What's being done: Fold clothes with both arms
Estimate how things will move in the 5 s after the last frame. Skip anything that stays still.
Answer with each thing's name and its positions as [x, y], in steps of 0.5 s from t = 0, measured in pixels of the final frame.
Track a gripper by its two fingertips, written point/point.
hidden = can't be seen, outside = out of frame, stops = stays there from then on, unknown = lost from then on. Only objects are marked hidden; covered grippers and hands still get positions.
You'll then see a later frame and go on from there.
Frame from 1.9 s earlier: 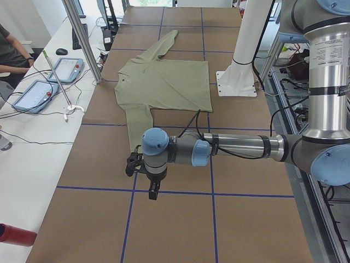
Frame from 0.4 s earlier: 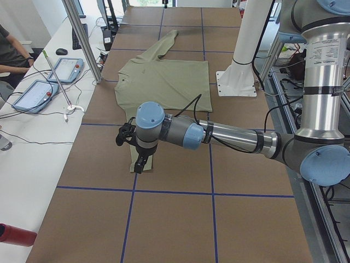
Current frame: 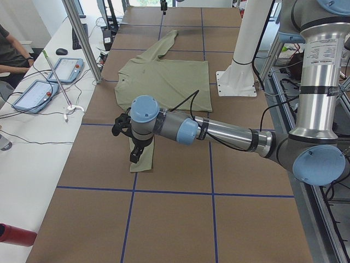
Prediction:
robot's right gripper: [165, 16]/[163, 12] [170, 22]/[168, 18] [173, 29]/[172, 25] [176, 32]/[175, 28] [176, 34]/[174, 29] [176, 34]/[175, 31] [176, 34]/[175, 31] [176, 33]/[176, 32] [176, 32]/[176, 32] [171, 30]/[171, 30] [157, 29]/[157, 29]

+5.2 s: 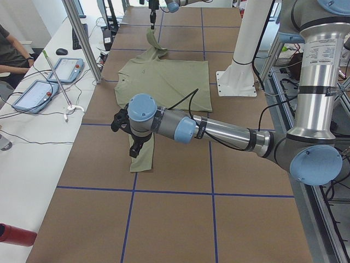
robot's left gripper: [136, 153]/[146, 136] [136, 154]/[145, 136] [136, 155]/[145, 137] [137, 156]/[146, 138] [136, 156]/[145, 139] [136, 158]/[145, 141] [136, 159]/[145, 141] [135, 159]/[143, 142] [131, 158]/[138, 141] [130, 163]/[133, 146] [135, 168]/[136, 153]
robot's right gripper: [153, 30]/[153, 30] [150, 39]/[150, 39] [157, 63]/[157, 63] [154, 76]/[154, 76] [147, 81]/[147, 81] [145, 83]/[145, 83] [148, 87]/[148, 86] [148, 88]/[148, 83] [146, 78]/[147, 73] [147, 59]/[149, 53] [150, 42]/[151, 36]

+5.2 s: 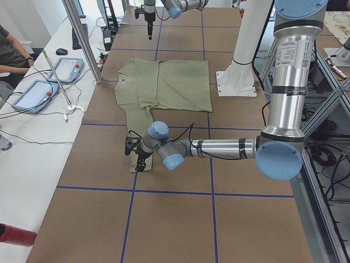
robot's left gripper: [136, 169]/[137, 154] [139, 172]/[139, 157] [136, 171]/[136, 157] [136, 172]/[136, 160] [136, 173]/[136, 162] [136, 171]/[136, 162] [135, 167]/[135, 165] [134, 159]/[134, 159] [137, 133]/[137, 133] [148, 99]/[148, 99] [146, 75]/[145, 75]
robot's right gripper: [151, 40]/[151, 34] [152, 38]/[152, 32] [152, 38]/[152, 32] [152, 38]/[152, 32] [152, 37]/[152, 32] [152, 37]/[152, 32] [152, 37]/[152, 31] [151, 37]/[152, 31] [151, 36]/[152, 30] [153, 34]/[153, 28] [157, 28]/[157, 23]

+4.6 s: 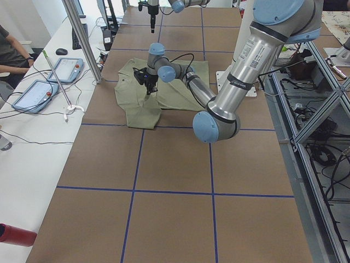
robot's left gripper: [148, 95]/[148, 95] [145, 71]/[145, 71] [146, 52]/[146, 52] [152, 49]/[151, 49] [159, 51]/[157, 49] [159, 56]/[152, 47] [157, 71]/[153, 59] [151, 89]/[151, 77] [146, 100]/[147, 88] stops
robot's right gripper: [153, 33]/[154, 28] [158, 27]/[158, 22] [160, 21]/[160, 16] [161, 18]/[161, 14] [161, 18]/[160, 14] [161, 19]/[160, 15] [162, 32]/[162, 27] [160, 50]/[160, 44] [157, 65]/[157, 58] [157, 73]/[156, 66] [156, 74]/[155, 69]

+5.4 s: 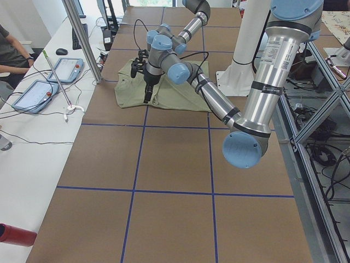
robot's left gripper: [145, 103]/[147, 91] [145, 103]/[147, 91] [146, 103]/[147, 90] [146, 102]/[147, 89] [146, 101]/[147, 89] [146, 101]/[147, 88] [146, 100]/[147, 88] [146, 99]/[147, 87] [145, 98]/[146, 86] [145, 95]/[146, 83] [145, 94]/[146, 81]
robot's right gripper: [154, 75]/[154, 71] [154, 75]/[154, 72] [154, 75]/[154, 72] [154, 74]/[154, 73] [155, 71]/[155, 71] [159, 64]/[159, 63] [162, 61]/[162, 61] [163, 61]/[163, 58] [164, 61]/[163, 53] [161, 64]/[161, 57] [160, 64]/[160, 56]

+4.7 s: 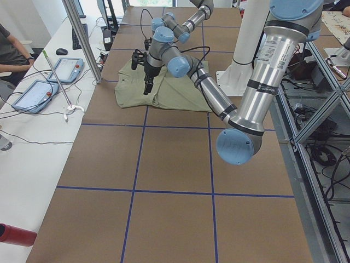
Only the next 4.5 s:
robot's left gripper: [145, 94]/[146, 82] [148, 94]/[149, 81] [156, 96]/[157, 84] [161, 97]/[161, 84] [163, 92]/[163, 79] [165, 90]/[165, 77] [165, 89]/[165, 75] [165, 88]/[166, 75] [165, 88]/[166, 75] [170, 90]/[169, 76]
robot's right gripper: [160, 65]/[160, 57] [164, 60]/[163, 53] [180, 55]/[180, 49] [192, 61]/[192, 55] [201, 64]/[202, 58] [203, 65]/[205, 59] [205, 66]/[206, 60] [206, 66]/[207, 61] [207, 64]/[207, 64] [207, 63]/[207, 62]

